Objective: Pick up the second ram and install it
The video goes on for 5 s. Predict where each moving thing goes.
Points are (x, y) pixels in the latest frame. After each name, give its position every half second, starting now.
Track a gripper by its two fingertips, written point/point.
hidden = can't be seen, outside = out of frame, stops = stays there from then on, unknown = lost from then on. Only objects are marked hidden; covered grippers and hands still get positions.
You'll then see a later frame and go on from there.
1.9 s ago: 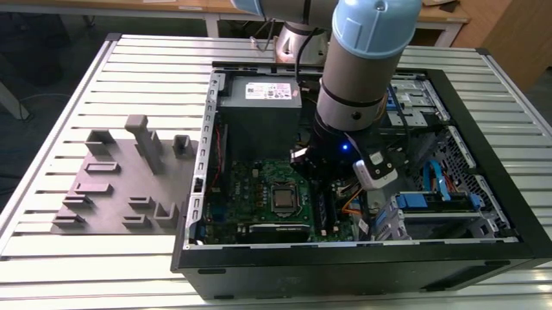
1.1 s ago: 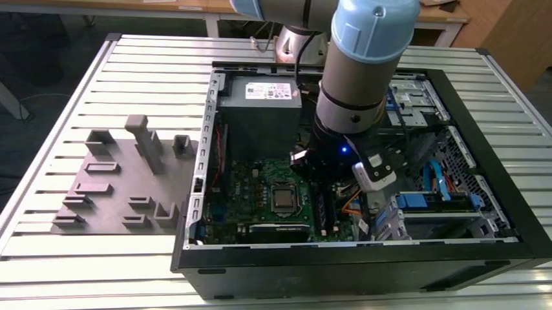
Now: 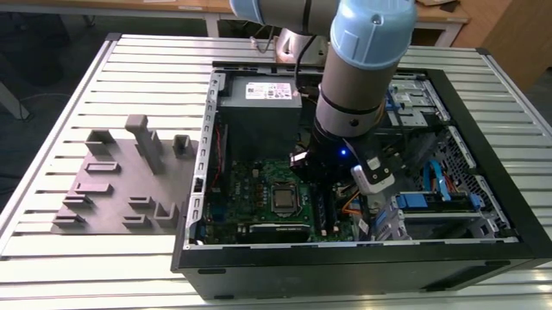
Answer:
gripper: (324, 189)/(321, 189) (327, 186)/(320, 186) (329, 178)/(322, 178) (327, 171)/(327, 171) (327, 171)/(327, 171) (327, 171)/(327, 171) (326, 170)/(326, 170) (324, 168)/(323, 168) (321, 163)/(320, 163) (318, 166)/(318, 166) (317, 167)/(317, 167)

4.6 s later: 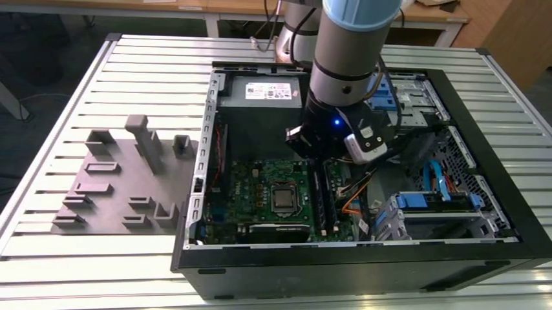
gripper: (318, 166)/(318, 166) (317, 167)/(317, 167) (317, 168)/(317, 168) (317, 167)/(317, 167) (318, 167)/(318, 167) (320, 178)/(320, 178) (321, 190)/(321, 190) stops

